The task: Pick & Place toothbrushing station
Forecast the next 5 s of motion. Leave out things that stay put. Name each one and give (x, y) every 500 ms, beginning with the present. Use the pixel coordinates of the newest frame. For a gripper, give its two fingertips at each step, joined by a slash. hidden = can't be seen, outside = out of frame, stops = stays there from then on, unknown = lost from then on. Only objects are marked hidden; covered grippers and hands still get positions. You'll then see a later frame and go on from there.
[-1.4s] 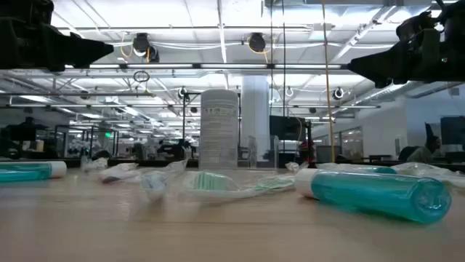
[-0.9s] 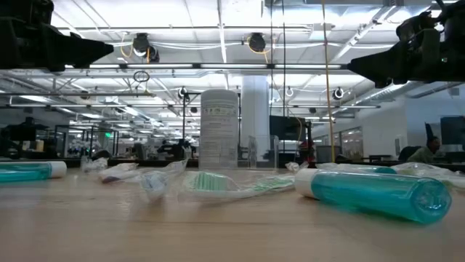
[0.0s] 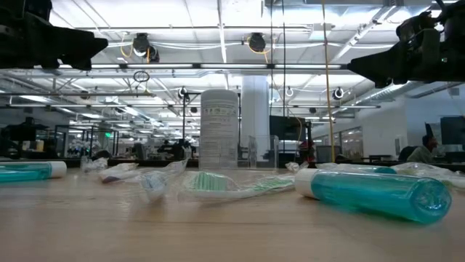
robot's left gripper: (107, 42)/(94, 36) (117, 52)/(110, 43) (119, 64)/(118, 55) (106, 93)/(114, 86) (97, 143)/(111, 138) (94, 158)/(109, 156) (102, 171)/(117, 168) (117, 169)/(128, 169) (116, 168)/(127, 168) (116, 168)/(127, 168) (115, 169)/(124, 169)

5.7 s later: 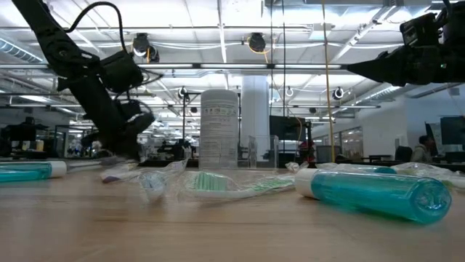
wrapped purple toothbrush: (102, 162) (149, 143) (196, 124) (223, 121) (220, 133) (217, 132) (220, 132) stops
robot's left gripper: (140, 159)/(142, 159) (195, 55)/(196, 53) (240, 55)/(241, 54) (239, 97)/(242, 97) (223, 103)/(231, 105) (213, 87)/(223, 89) (201, 65)/(210, 66) (188, 93)/(192, 93) (190, 93)/(194, 93) (179, 102)/(180, 104) (179, 103)/(178, 105)
robot's right gripper: (353, 80)/(350, 80) (353, 80)/(350, 79) (353, 80)/(350, 79) (353, 79)/(350, 78) (353, 79)/(350, 78) (353, 80)/(350, 79) (353, 79)/(350, 79) (353, 74)/(350, 77) (357, 36)/(353, 43) (361, 33)/(361, 40) (324, 13)/(322, 24)

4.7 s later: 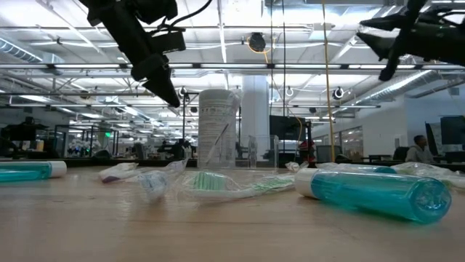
small teal mouthwash bottle: (361, 172) (361, 172) (361, 172) (361, 172) (363, 172) (372, 171) (351, 142) (286, 89) (243, 111) (236, 124) (239, 134)
robot's right gripper: (355, 30)/(353, 39) (295, 31)/(295, 42) (311, 114)/(318, 126) (335, 143)/(348, 153) (342, 173)/(353, 184) (358, 187)/(362, 191) (321, 141)/(323, 146) (278, 67)/(280, 70) (235, 99)/(239, 100) (232, 113)/(237, 113) (239, 124)/(245, 124)

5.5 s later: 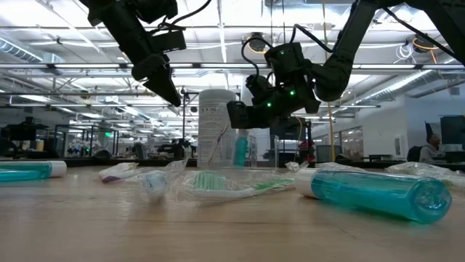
wrapped blue toothbrush: (334, 167) (334, 167) (334, 167) (334, 167) (335, 167) (317, 143) (282, 91) (269, 113) (265, 133) (261, 135) (257, 135)
robot's left gripper: (179, 102)/(179, 104) (180, 102)/(179, 104) (180, 102)/(179, 104) (180, 102)/(180, 104) (182, 100)/(182, 102) (182, 100)/(182, 102) (186, 97)/(187, 99) (186, 97)/(187, 99) (186, 97)/(187, 98) (185, 98)/(188, 98) (177, 104)/(181, 103)
robot's right gripper: (239, 126)/(246, 125) (243, 112)/(252, 111) (298, 122)/(307, 120) (319, 148)/(329, 146) (326, 163)/(331, 162) (300, 127)/(300, 127) (277, 52)/(277, 52) (265, 88)/(265, 88) (271, 107)/(273, 107) (266, 103)/(274, 101) (286, 105)/(293, 103)

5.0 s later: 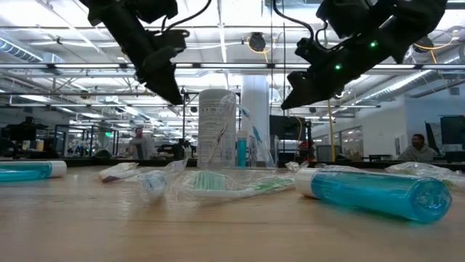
wrapped white and green toothbrush: hidden hidden hidden hidden hidden hidden (76, 138) (151, 72) (187, 69) (217, 85) (219, 114)
robot's left gripper: (177, 104)/(181, 103) (99, 124)/(106, 125) outside/(1, 144) outside outside (8, 172)/(9, 172) (106, 123)/(106, 123) (172, 46)/(172, 46) (197, 49)/(197, 48) (223, 68)/(223, 67) (228, 99)/(228, 99)
robot's right gripper: (286, 105)/(293, 103) (287, 106)/(293, 104) (282, 99)/(288, 95) (281, 95)/(286, 91) (281, 96)/(286, 92) (279, 92)/(284, 88) (278, 89)/(283, 86) stops

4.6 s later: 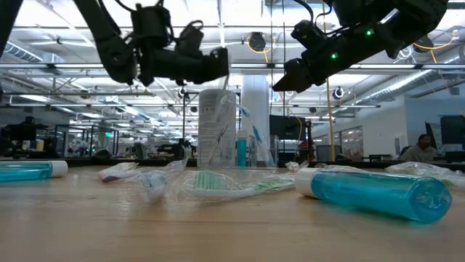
wrapped white and green toothbrush: (223, 89) (218, 120) (216, 127) (215, 128) (216, 129) (219, 129) stops
wrapped orange toothbrush: (301, 167) (301, 167) (301, 167) (301, 167) (301, 167) (301, 167) (301, 167) (300, 167) (301, 156) (289, 114) (267, 89)
robot's left gripper: (227, 72)/(227, 72) (224, 101)/(225, 101) (215, 102)/(216, 102) (209, 102)/(216, 103) (195, 82)/(202, 82) (193, 79)/(199, 78) (194, 77)/(200, 77) (195, 75)/(200, 76) stops
robot's right gripper: (277, 87)/(282, 84) (277, 88)/(283, 85) (272, 90)/(277, 88) (270, 92)/(274, 91) (271, 97)/(275, 96) (292, 126)/(299, 127) (297, 158)/(306, 159) (296, 168)/(299, 168) (294, 150)/(295, 150) (280, 82)/(280, 82) (263, 67)/(263, 67)

